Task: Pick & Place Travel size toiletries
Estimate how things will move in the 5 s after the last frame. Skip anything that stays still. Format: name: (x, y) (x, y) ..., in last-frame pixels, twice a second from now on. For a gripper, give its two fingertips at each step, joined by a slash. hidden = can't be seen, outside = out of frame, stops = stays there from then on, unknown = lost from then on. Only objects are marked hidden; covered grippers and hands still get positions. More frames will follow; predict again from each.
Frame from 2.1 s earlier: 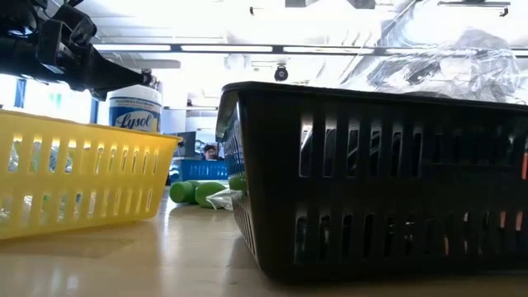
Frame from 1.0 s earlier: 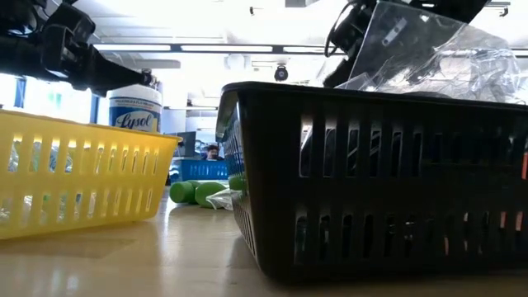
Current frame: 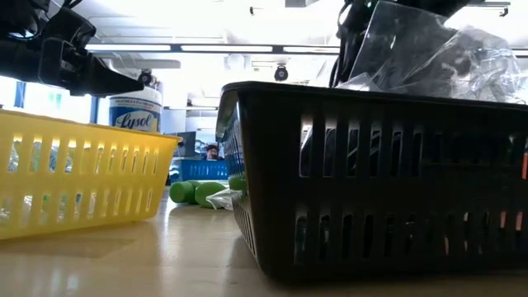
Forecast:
robot's right gripper: (393, 139)/(370, 157) (390, 172)/(365, 186) (398, 194)/(372, 207) (359, 191)/(358, 192) (342, 137)/(342, 137) (401, 66)/(401, 67) (479, 118)/(478, 118) (474, 123)/(467, 127) (448, 91)/(435, 102) outside (440, 10)/(440, 10)

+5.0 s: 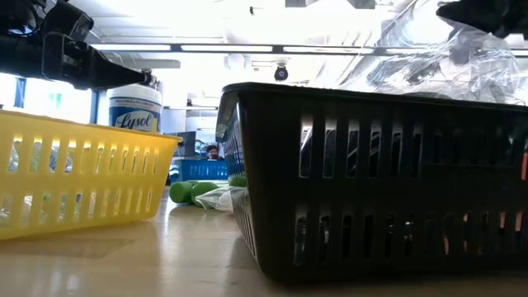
robot's left gripper: (146, 78)/(146, 78) (146, 76)/(146, 76) (146, 75)/(146, 75) (146, 77)/(146, 77) (146, 77)/(146, 77) (146, 77)/(146, 77) (147, 71)/(147, 71) (147, 67)/(147, 67) stops
robot's right gripper: (440, 10)/(440, 10) (429, 40)/(429, 40) (425, 63)/(425, 64) (422, 71)/(422, 71) (422, 69)/(421, 69) (413, 66)/(413, 66) (385, 60)/(385, 60) (381, 137)/(381, 137) (351, 151)/(362, 156) (355, 192)/(369, 193) (360, 195)/(363, 195)

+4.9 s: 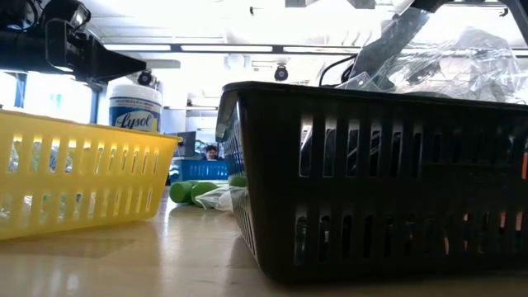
red and white toothbrush in clear wrapper: hidden hidden hidden (235, 36) (224, 28) (225, 27) (229, 22) (232, 17) (230, 17) (226, 17) (224, 17)
robot's left gripper: (147, 65)/(147, 65) (147, 64)/(147, 64) (147, 63)/(147, 63) (144, 46)/(144, 46) (159, 38)/(157, 33) (217, 13)/outside (238, 11)/outside outside outside outside outside
robot's right gripper: (359, 195)/(366, 195) (341, 185)/(342, 185) (289, 92)/(289, 93) (232, 53)/(232, 54) (223, 35)/(223, 37) (222, 32)/(222, 33) (224, 35)/(224, 36) (226, 6)/(226, 7) (226, 7)/(226, 9) outside/(258, 0) outside

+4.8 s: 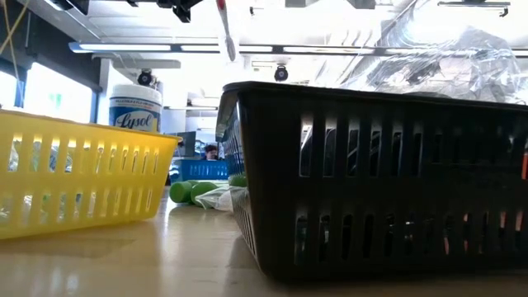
red and white toothbrush in clear wrapper: (224, 17) (224, 17) (204, 21) (144, 21) (90, 28) (83, 56) (87, 81) (93, 103) (99, 125) (103, 139) (103, 139)
robot's left gripper: outside outside outside outside outside (118, 51)/(113, 49) (111, 84)/(95, 77) (133, 81)/(81, 55) outside outside (131, 52)/(115, 37)
robot's right gripper: outside outside (406, 28)/(406, 28) (406, 50)/(406, 50) (408, 47)/(408, 47) (410, 45)/(410, 45) (415, 41)/(415, 41) (415, 41)/(415, 41) (418, 39)/(418, 39) (416, 42)/(416, 42) (413, 49)/(413, 49)

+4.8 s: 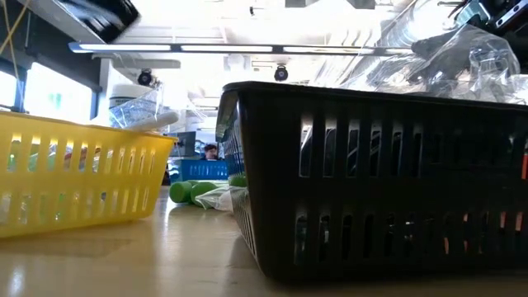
red and white toothbrush in clear wrapper: (103, 139) (103, 139) (103, 139) (104, 139) (104, 140) (111, 142) (119, 117) (104, 24) (102, 12) (114, 40) (119, 73)
robot's left gripper: (127, 10)/(126, 9) (147, 93)/(85, 49) (180, 111)/(119, 65) (192, 139)/(139, 116) (179, 136)/(147, 124) (167, 130)/(165, 129) (171, 81)/(171, 81) outside outside outside (149, 5)/(149, 5)

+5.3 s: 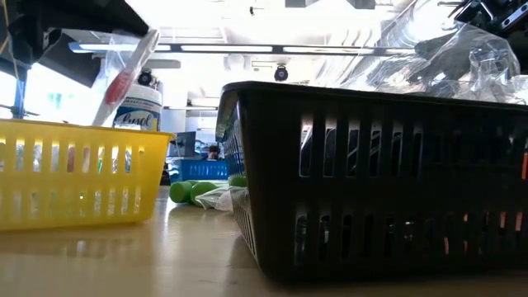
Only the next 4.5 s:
red and white toothbrush in clear wrapper: (114, 97) (113, 138) (114, 160) (114, 160) (114, 160) (113, 161) stops
robot's left gripper: (149, 28)/(149, 28) (129, 57)/(134, 43) (148, 13)/outside (191, 76)/(190, 76) (172, 80)/(174, 70) (147, 120)/(155, 115) (134, 118)/(142, 114) (136, 118)/(144, 116) (142, 134)/(150, 131) (160, 130)/(161, 129)

